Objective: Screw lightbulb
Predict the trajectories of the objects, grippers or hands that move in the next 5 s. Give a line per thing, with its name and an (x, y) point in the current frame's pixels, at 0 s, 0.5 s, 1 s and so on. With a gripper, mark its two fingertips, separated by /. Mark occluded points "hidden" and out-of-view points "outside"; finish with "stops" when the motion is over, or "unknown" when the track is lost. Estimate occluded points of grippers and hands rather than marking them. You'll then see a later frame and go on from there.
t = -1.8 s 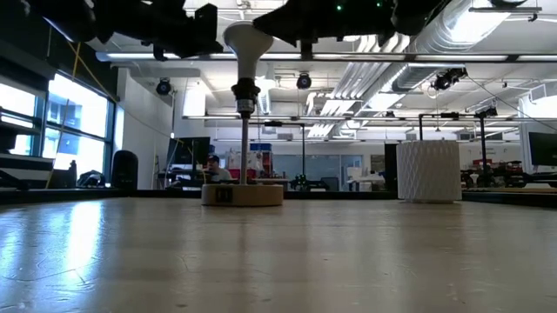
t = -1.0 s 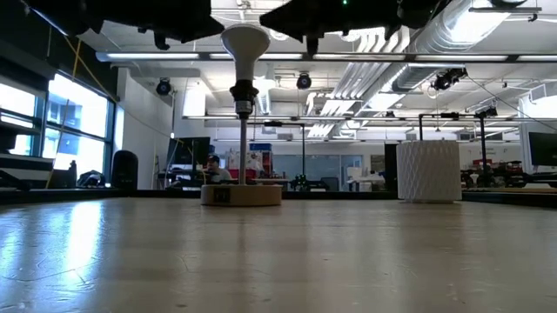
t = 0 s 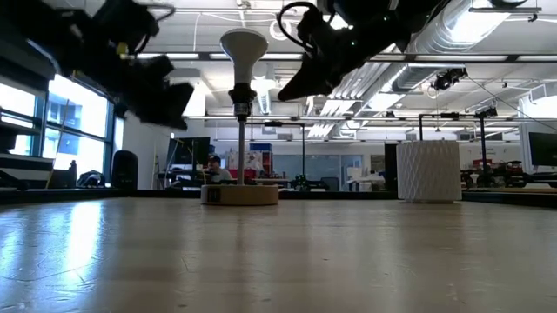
white light bulb: (244, 52) (244, 52) (271, 47) (284, 37) (282, 34) (280, 29) (277, 14) (273, 13) (273, 13) (273, 13) (271, 18)
lamp with round wooden base: (241, 148) (241, 148) (269, 146) (283, 143) (281, 141) (279, 139) (272, 136) stops
robot's left gripper: (186, 126)/(186, 126) (214, 159)/(217, 158) (260, 182)/(266, 181) (275, 175)/(279, 174) (288, 159)/(293, 157) (286, 150)/(288, 149) (274, 164)/(276, 162) (212, 163)/(217, 165) (225, 26)/(226, 23) (235, 3)/(235, 3) (242, 2)/(242, 2)
robot's right gripper: (280, 98)/(280, 99) (273, 93)/(273, 93) (276, 98)/(276, 98) (288, 93)/(288, 94) (311, 60)/(311, 61) (319, 64)/(318, 65) (319, 62)/(318, 62) (340, 97)/(340, 97) outside outside (298, 12)/(298, 12)

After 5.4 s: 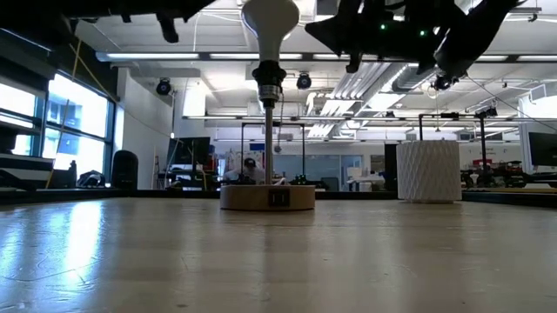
white light bulb: (271, 23) (271, 23) (272, 27) (272, 27) (271, 28) (269, 32) (269, 32) (277, 30) (271, 34) (271, 35) (258, 43)
lamp with round wooden base: (268, 139) (268, 139) (270, 141) (270, 141) (269, 141) (267, 143) (267, 143) (270, 142) (268, 143) (266, 143) (253, 145)
robot's left gripper: outside (232, 43)/(232, 43) (239, 9)/(239, 9) (233, 14)/(233, 14) (236, 47)/(236, 47) outside (230, 40)/(230, 40) (256, 6)/(256, 6) (246, 1)/(246, 1) (250, 34)/(250, 34) (256, 1)/(256, 1)
robot's right gripper: (305, 29)/(305, 29) (310, 1)/(310, 1) (300, 29)/(300, 29) (310, 34)/(310, 34) (297, 9)/(297, 9) (291, 55)/(291, 55) (304, 21)/(304, 21) (300, 27)/(300, 27) (311, 17)/(311, 17) (293, 13)/(293, 13) (301, 41)/(301, 41)

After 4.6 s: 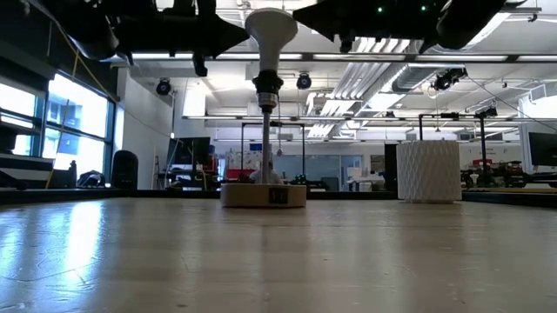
white light bulb: (271, 36) (254, 44) (241, 51) (241, 52) (239, 52) (242, 53) (243, 52) (247, 49) (248, 48) (254, 49) (259, 49)
lamp with round wooden base: (265, 143) (249, 146) (237, 148) (237, 148) (237, 148) (238, 149) (239, 148) (244, 147) (246, 147) (252, 147) (256, 148)
robot's left gripper: (252, 29)/(252, 29) (256, 4)/(256, 4) (230, 43)/(230, 43) (223, 33)/(223, 33) (234, 14)/(234, 14) (204, 44)/(204, 44) (229, 45)/(229, 45) (234, 26)/(234, 26) (220, 47)/(220, 47) (237, 38)/(237, 38) (220, 59)/(220, 59)
robot's right gripper: (293, 22)/(293, 22) (300, 37)/(300, 37) (298, 8)/(298, 8) (268, 8)/(268, 8) (260, 40)/(260, 40) (264, 37)/(264, 37) (261, 37)/(261, 37) (270, 44)/(270, 44) (279, 31)/(279, 31) (275, 52)/(275, 52) (283, 42)/(283, 42)

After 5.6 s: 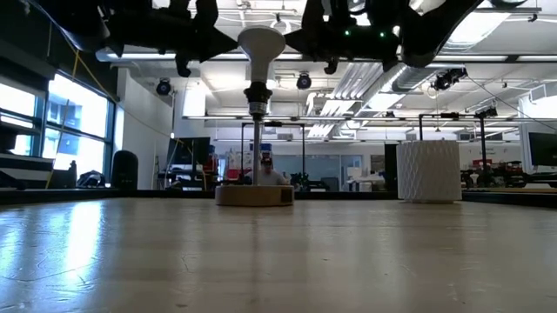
lamp with round wooden base: (256, 148) (258, 147) (260, 147) (261, 147) (262, 147) (263, 148) (264, 148) (264, 148) (267, 148) stops
robot's left gripper: (239, 44)/(239, 44) (234, 50)/(234, 50) (233, 52)/(233, 52) (243, 34)/(243, 34) (228, 55)/(228, 55) (240, 34)/(240, 34) (233, 59)/(233, 59) (236, 50)/(236, 50) (249, 36)/(249, 36) (235, 53)/(235, 53) (244, 31)/(244, 31)
robot's right gripper: (280, 42)/(280, 42) (295, 36)/(295, 36) (287, 26)/(287, 26) (286, 51)/(286, 51) (288, 30)/(288, 30) (285, 47)/(285, 47) (294, 50)/(294, 50) (287, 45)/(287, 45) (292, 58)/(292, 58) (307, 41)/(307, 41) (293, 54)/(293, 54)

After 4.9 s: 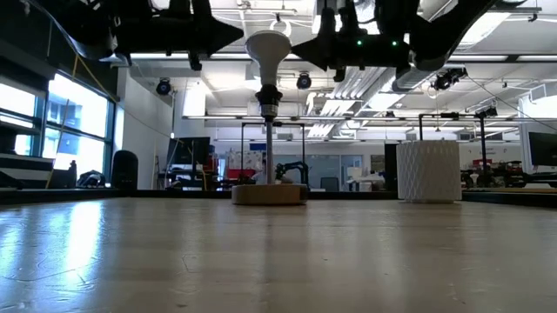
robot's left gripper: (242, 34)/(242, 34) (241, 40)/(241, 40) (236, 27)/(236, 27) outside (248, 42)/(248, 42) (261, 22)/(261, 22) (242, 41)/(242, 41) (255, 31)/(255, 31) (247, 47)/(247, 47) (252, 41)/(252, 41) (253, 40)/(253, 40)
robot's right gripper: (292, 49)/(292, 49) (305, 57)/(305, 57) (294, 43)/(294, 43) (299, 54)/(299, 54) (297, 34)/(297, 34) (299, 47)/(299, 47) (298, 29)/(298, 29) (295, 56)/(295, 56) (300, 44)/(300, 44) (296, 46)/(296, 46) (305, 44)/(305, 44)

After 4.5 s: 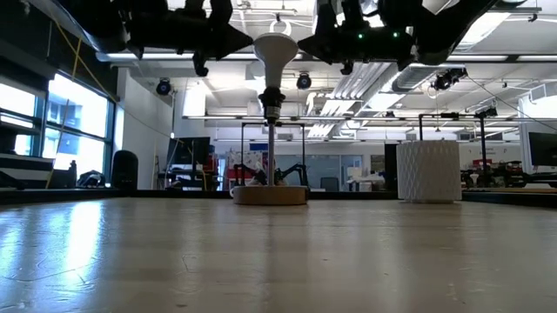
robot's left gripper: (252, 41)/(252, 41) (253, 40)/(253, 40) (234, 63)/(234, 63) (248, 49)/(248, 49) (256, 43)/(256, 43) (238, 57)/(238, 57) (254, 38)/(254, 38) (253, 42)/(253, 42) (238, 55)/(238, 55) (252, 35)/(252, 35) (237, 48)/(237, 48)
robot's right gripper: (296, 46)/(296, 46) (305, 44)/(305, 44) (312, 28)/(312, 28) (293, 43)/(293, 43) (305, 52)/(305, 52) (299, 41)/(299, 41) (293, 52)/(293, 52) (305, 56)/(305, 56) (296, 43)/(296, 43) (284, 66)/(284, 66) (299, 49)/(299, 49)

